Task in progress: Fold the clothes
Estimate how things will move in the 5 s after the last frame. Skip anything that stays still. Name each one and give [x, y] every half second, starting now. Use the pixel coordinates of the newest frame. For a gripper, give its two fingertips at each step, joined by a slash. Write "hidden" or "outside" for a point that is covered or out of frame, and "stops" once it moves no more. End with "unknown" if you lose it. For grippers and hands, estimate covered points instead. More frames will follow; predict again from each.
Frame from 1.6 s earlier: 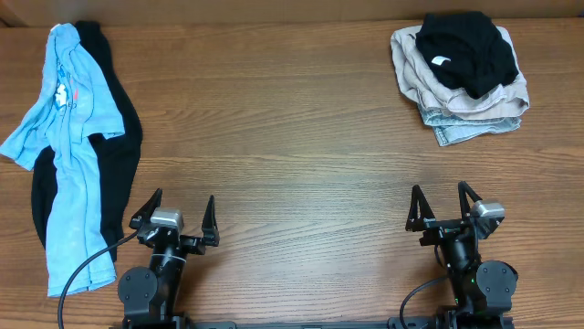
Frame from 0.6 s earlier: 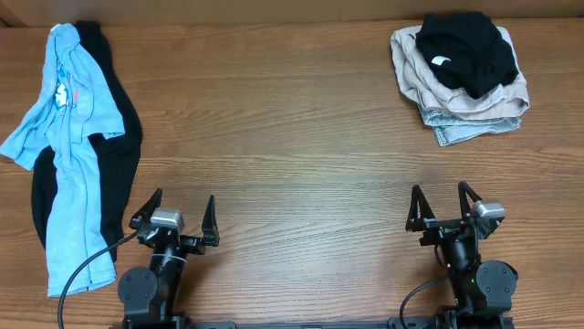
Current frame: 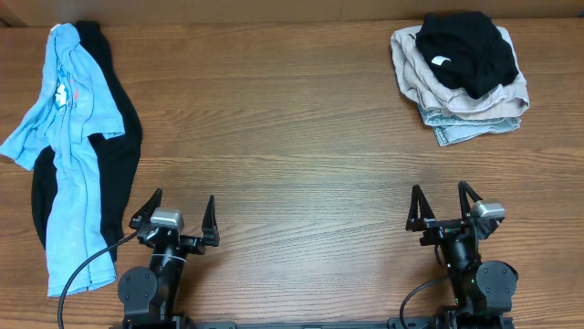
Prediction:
light blue t-shirt: [70, 154] [70, 154] [70, 154] [70, 154] [70, 154] [70, 154] [70, 154] [70, 154] [70, 153] [73, 142] [96, 105]
robot's left gripper: [162, 190]/[211, 196] [159, 187]/[209, 193] [140, 177]/[197, 184] [126, 123]/[184, 126] [147, 101]/[194, 106] [50, 92]/[100, 83] [60, 115]/[96, 107] [77, 123]/[99, 118] [88, 123]/[92, 122] [84, 96]/[84, 96] [93, 12]/[94, 11]
robot's right gripper: [414, 188]/[459, 185] [417, 186]/[462, 182] [423, 185]/[472, 177] [428, 150]/[481, 141] [400, 104]/[433, 103] [357, 125]/[382, 126] [335, 137]/[359, 134] [333, 139]/[357, 135] [334, 138]/[357, 135] [333, 133]/[357, 131] [336, 141]/[357, 140]

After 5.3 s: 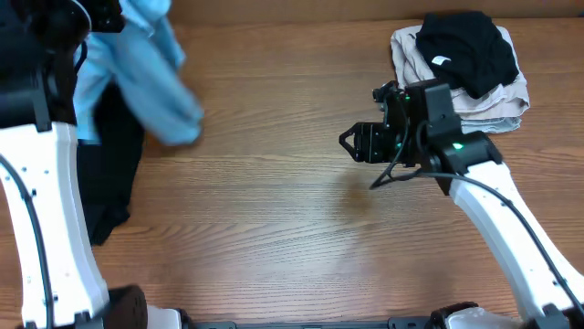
light blue t-shirt: [123, 71] [225, 65] [201, 89] [191, 106] [270, 111] [298, 146] [286, 161] [282, 163] [282, 163] [286, 160] [302, 151]
robot's left gripper: outside outside outside outside [305, 36]/[306, 36] [275, 99]/[278, 100] [263, 121]/[263, 121] [202, 110]/[202, 110] [201, 108]/[202, 108] [204, 105]/[205, 105] [215, 98]/[216, 99]
robot's right gripper: [341, 140]/[363, 139] [359, 158]/[384, 155] [366, 161]/[393, 157] [370, 158]/[399, 155] [396, 147]/[425, 150] [394, 146]/[423, 149] [340, 162]/[364, 162] [303, 182]/[324, 187] [296, 186]/[309, 190] [329, 157]/[329, 157] [391, 97]/[391, 97]

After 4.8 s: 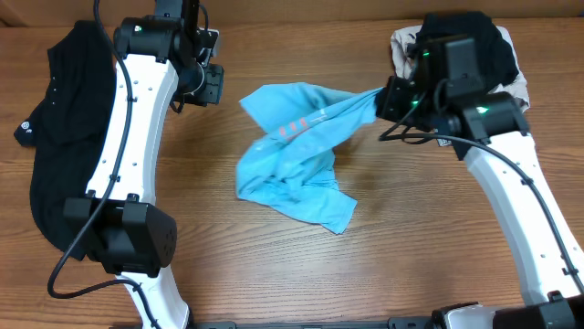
light blue t-shirt: [299, 151] [306, 152] [313, 153] [314, 153] [315, 152] [316, 150] [323, 126] [321, 117] [292, 149] [295, 140] [303, 135]
robot's left gripper: [207, 97]/[208, 97] [267, 121]/[277, 127] [302, 145]/[321, 161] [296, 168]/[315, 183] [305, 157]/[319, 168] [297, 123]/[297, 123] [243, 44]/[243, 44] [171, 1]/[171, 1] [91, 25]/[91, 25] outside outside
robot's right gripper: [379, 101]/[379, 101] [402, 94]/[402, 94] [402, 94]/[402, 94] [402, 94]/[402, 94] [402, 94]/[402, 94] [405, 99]/[405, 99] [425, 91]/[425, 91] [445, 98]/[446, 98] [453, 147]/[453, 147] [421, 108]/[421, 109] [409, 65]/[417, 68]

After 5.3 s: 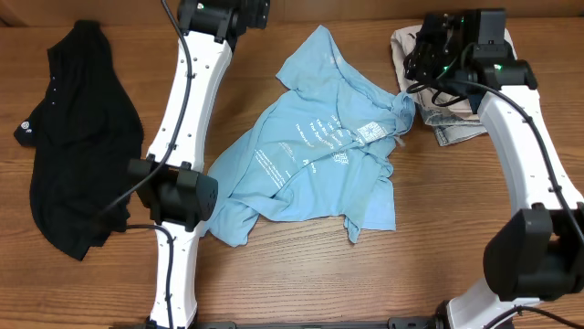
robot's left gripper: outside/[252, 1] [136, 8]/[205, 19] [163, 86]/[223, 90] [208, 141]/[250, 144] [228, 171]/[255, 174] [231, 179]/[243, 180] [235, 178]/[235, 178] [211, 94]/[211, 94] [188, 109]/[222, 115] [202, 146]/[231, 149] [206, 162]/[227, 166]
robot's right gripper: [407, 64]/[433, 73] [399, 96]/[427, 104] [403, 118]/[432, 127] [399, 119]/[431, 129] [398, 120]/[430, 130] [399, 118]/[430, 128] [399, 118]/[430, 127] [400, 116]/[431, 125] stops

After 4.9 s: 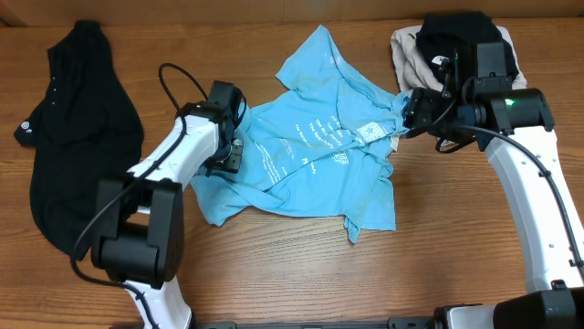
light blue t-shirt: [308, 146] [308, 146] [310, 144] [313, 141] [315, 139] [315, 139] [315, 139] [314, 138] [312, 137] [307, 134] [307, 134]
robot's left gripper: [207, 160]/[228, 164] [206, 164]/[217, 166] [211, 153]/[211, 153] [205, 111]/[205, 111] [209, 130]/[214, 132] [209, 136]/[220, 139] [210, 133]/[213, 133] [198, 128]/[198, 128] [199, 104]/[199, 104] [194, 82]/[208, 84] [202, 96]/[235, 105]
robot's right gripper: [404, 115]/[435, 124] [404, 114]/[435, 123] [404, 112]/[435, 121] [404, 111]/[435, 120] [404, 112]/[435, 121] [403, 112]/[435, 121] [403, 113]/[434, 121] [403, 113]/[434, 121] [344, 108]/[369, 111] [307, 120]/[330, 123] [327, 109]/[353, 114]

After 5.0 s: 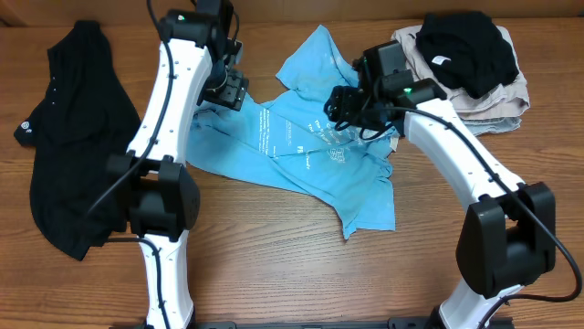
light blue t-shirt: [307, 134] [307, 134] [307, 134] [305, 133] [301, 131] [294, 130] [288, 134] [293, 142] [287, 142] [280, 144] [277, 143]
robot's left gripper: [202, 96]/[235, 105] [204, 106]/[230, 116] [204, 102]/[220, 108] [206, 105]/[206, 105] [185, 46]/[185, 46] [171, 20]/[171, 20] [168, 21]/[168, 21] [159, 73]/[160, 73] [133, 73]/[134, 73] [105, 73]/[105, 73] [98, 79]/[98, 79]
robot's right gripper: [327, 109]/[353, 114] [340, 116]/[365, 123] [341, 118]/[366, 124] [341, 118]/[365, 124] [342, 120]/[365, 126] [355, 95]/[381, 97] [379, 122]/[407, 124] [353, 111]/[376, 113] [359, 154]/[381, 158] [364, 194]/[384, 197] [323, 209]/[348, 208]

